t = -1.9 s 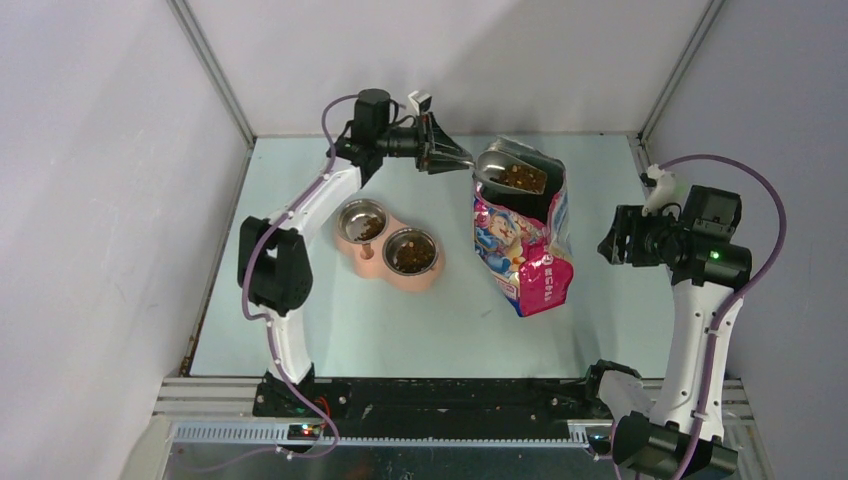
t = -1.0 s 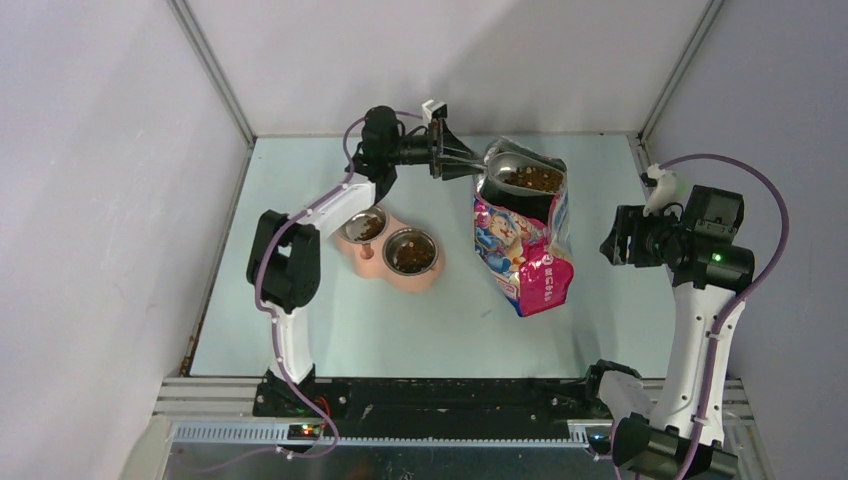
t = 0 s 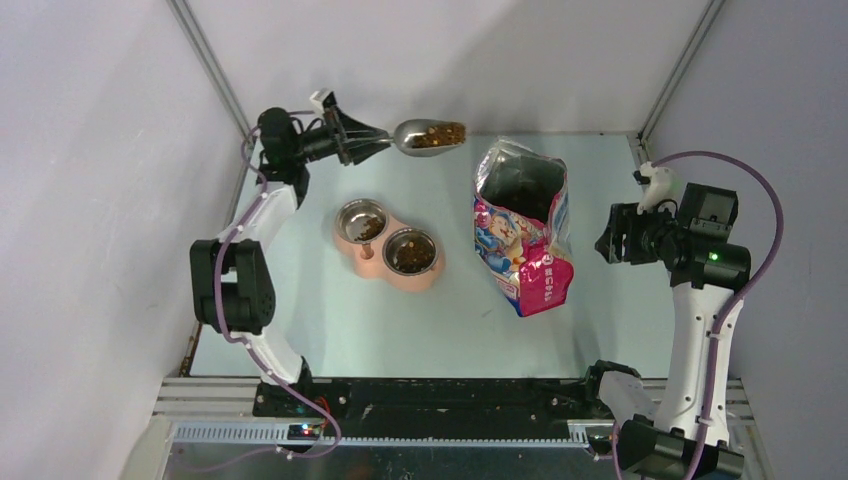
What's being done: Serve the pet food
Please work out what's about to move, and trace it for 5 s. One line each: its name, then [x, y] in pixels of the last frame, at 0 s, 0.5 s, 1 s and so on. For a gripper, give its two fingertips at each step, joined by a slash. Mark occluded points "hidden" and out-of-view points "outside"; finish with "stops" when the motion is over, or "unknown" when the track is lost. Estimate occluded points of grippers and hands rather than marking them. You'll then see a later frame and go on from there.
metal scoop: [423, 137] [370, 153] [334, 175] [329, 206] [327, 223] [326, 223] [329, 217] [331, 212] [332, 211] [384, 161] [450, 134]
robot's left gripper: [389, 139]/[388, 134] [331, 163]/[328, 157] [302, 188]/[300, 183] [299, 218]/[298, 213] [294, 230]/[295, 225] [306, 222]/[310, 219] [323, 212]/[329, 212] [317, 207]/[323, 209] [318, 207]/[324, 209] [368, 157]/[375, 161] [430, 126]/[437, 133]

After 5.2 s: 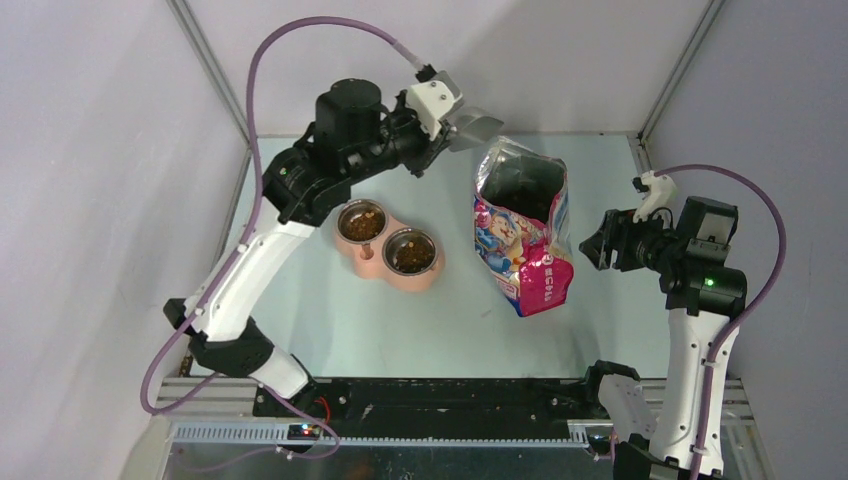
metal scoop: [470, 129] [504, 159] hidden hidden hidden [521, 212] [519, 202] [515, 189] [509, 180] [505, 173] [503, 160]
robot's left gripper: [449, 130]/[455, 137] [492, 159]/[496, 166] [512, 192]/[517, 199] [509, 201]/[514, 206] [512, 211]/[517, 217] [516, 214]/[521, 218] [506, 196]/[511, 198] [491, 176]/[494, 175] [481, 166]/[484, 163] [471, 161]/[473, 157] [468, 149]/[468, 144]
robot's right gripper: [582, 245]/[606, 241] [582, 245]/[606, 241] [582, 246]/[606, 242] [581, 248]/[605, 244] [581, 249]/[605, 245] [582, 248]/[605, 245] [583, 248]/[607, 245] [585, 248]/[609, 245] [589, 247]/[613, 246] [594, 253]/[620, 251] [600, 256]/[626, 255]

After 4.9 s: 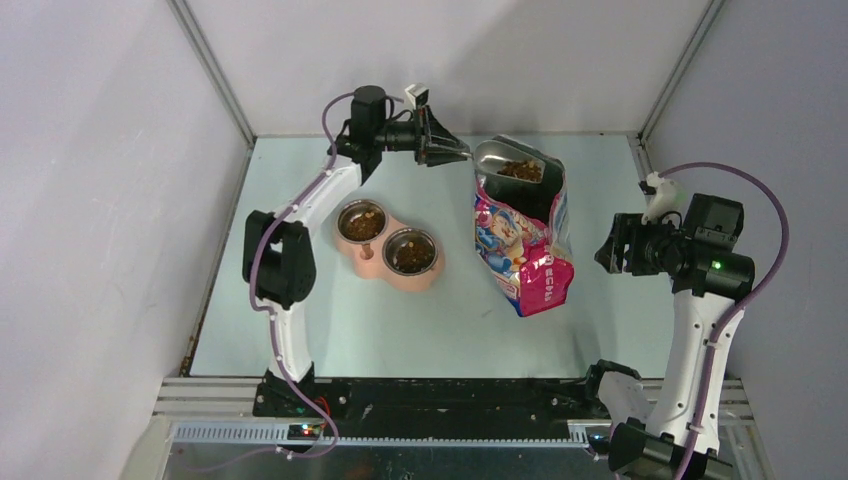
metal scoop: [502, 162] [505, 157] [485, 145] [434, 144] [392, 179] [379, 210] [367, 231] [370, 240] [368, 227] [352, 235] [357, 276]
robot's left gripper: [468, 154]/[469, 149] [465, 160]/[465, 155] [468, 153]/[467, 148] [396, 141]/[394, 137] [353, 185]/[351, 180] [346, 215]/[346, 211] [339, 233]/[341, 229] [342, 240]/[346, 237] [349, 220]/[355, 220] [338, 211]/[344, 213] [331, 266]/[335, 265]
robot's right gripper: [598, 255]/[623, 254] [601, 257]/[627, 257] [599, 256]/[624, 255] [592, 244]/[616, 243] [589, 242]/[613, 241] [589, 245]/[613, 244] [588, 246]/[611, 246] [586, 251]/[609, 253] [579, 253]/[603, 251] [581, 251]/[607, 250] [582, 257]/[611, 257]

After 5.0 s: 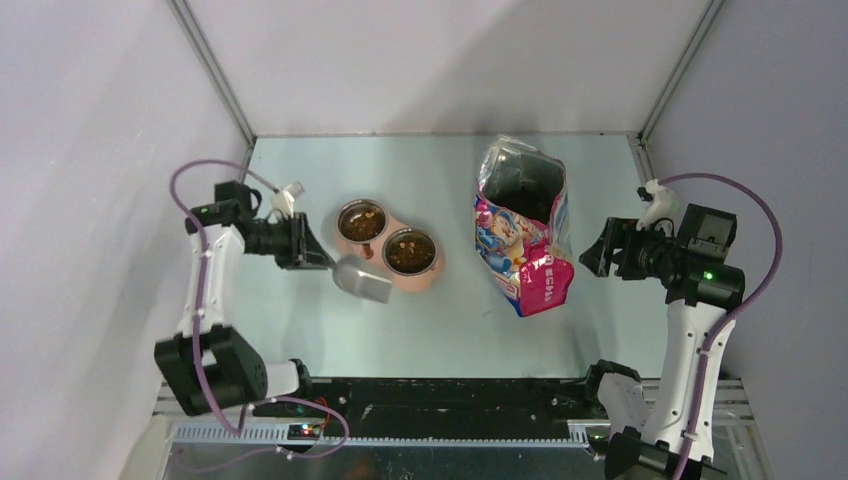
metal scoop: [356, 276] [366, 297] [374, 313] stops
pink and blue cat food bag: [523, 227] [523, 227] [523, 227] [523, 227] [523, 227] [523, 227] [526, 228] [528, 235] [535, 250] [539, 254] [539, 257]
robot's left gripper: [330, 265]/[334, 264] [335, 304]/[343, 296] [315, 307]/[329, 299] [317, 252]/[334, 255] [388, 179]/[404, 191] [438, 164]/[452, 181] [441, 157]/[455, 174] [462, 136]/[479, 149] [477, 176]/[485, 197] [477, 172]/[478, 200] [512, 193]/[508, 212]
robot's right gripper: [582, 257]/[611, 257] [578, 257]/[607, 254] [575, 255]/[604, 252] [579, 255]/[607, 250] [573, 232]/[601, 221] [545, 233]/[573, 213] [556, 221]/[558, 219] [569, 239]/[569, 239] [583, 259]/[583, 259] [597, 254]/[597, 254] [596, 260]/[596, 260]

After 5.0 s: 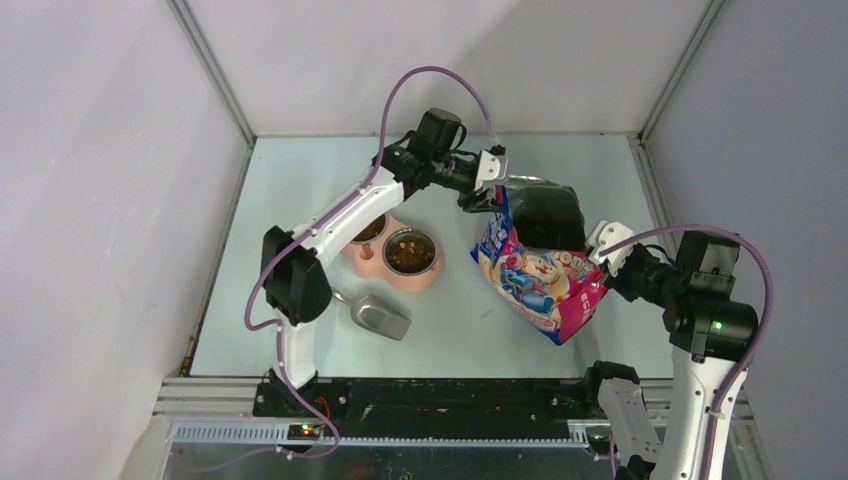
pink and blue cat food bag: [539, 257] [536, 261] [520, 267] [509, 270] stops
robot's left gripper: [511, 193]/[508, 212] [493, 210]/[493, 210] [460, 239]/[460, 239] [453, 250]/[453, 250] [458, 239]/[457, 257] [468, 242]/[468, 246] [462, 237]/[462, 237] [460, 236]/[460, 236] [461, 234]/[461, 234] [461, 234]/[461, 234] [485, 216]/[485, 230]
robot's right gripper: [596, 260]/[596, 260] [602, 250]/[602, 250] [599, 233]/[599, 233] [558, 265]/[565, 232] [556, 250]/[559, 233] [561, 239]/[561, 239] [562, 242]/[562, 242] [529, 243]/[532, 220] [510, 240]/[513, 220] [509, 243]/[510, 240] [512, 241]/[512, 241]

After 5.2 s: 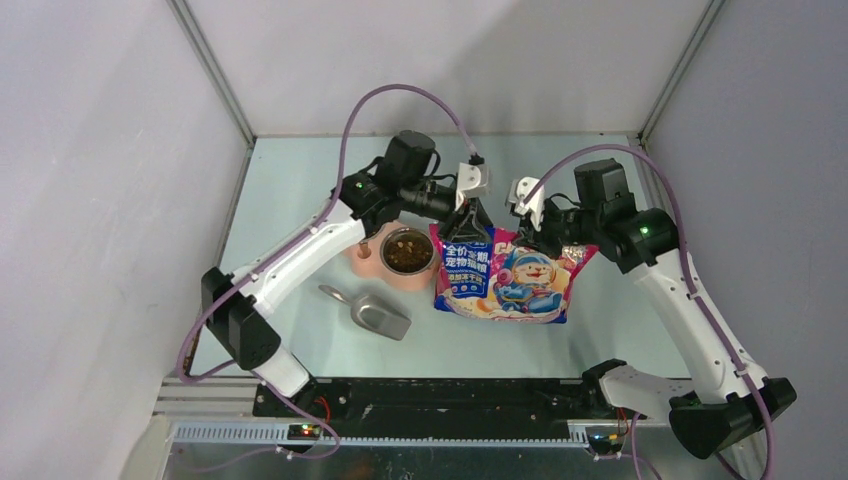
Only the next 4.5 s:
robot's left gripper: [492, 227]/[492, 239] [494, 233]/[494, 233] [492, 231]/[492, 234] [489, 225]/[489, 237] [449, 236]/[449, 237] [449, 238]/[449, 238] [448, 236]/[448, 236] [446, 231]/[446, 231] stops
robot's right gripper: [513, 240]/[513, 240] [502, 242]/[504, 233] [497, 239]/[500, 230] [495, 234]/[495, 234] [493, 236]/[494, 232] [482, 236]/[482, 236] [503, 238]/[505, 231] [539, 230]/[539, 230] [570, 231]/[571, 228] [588, 232]/[588, 232]

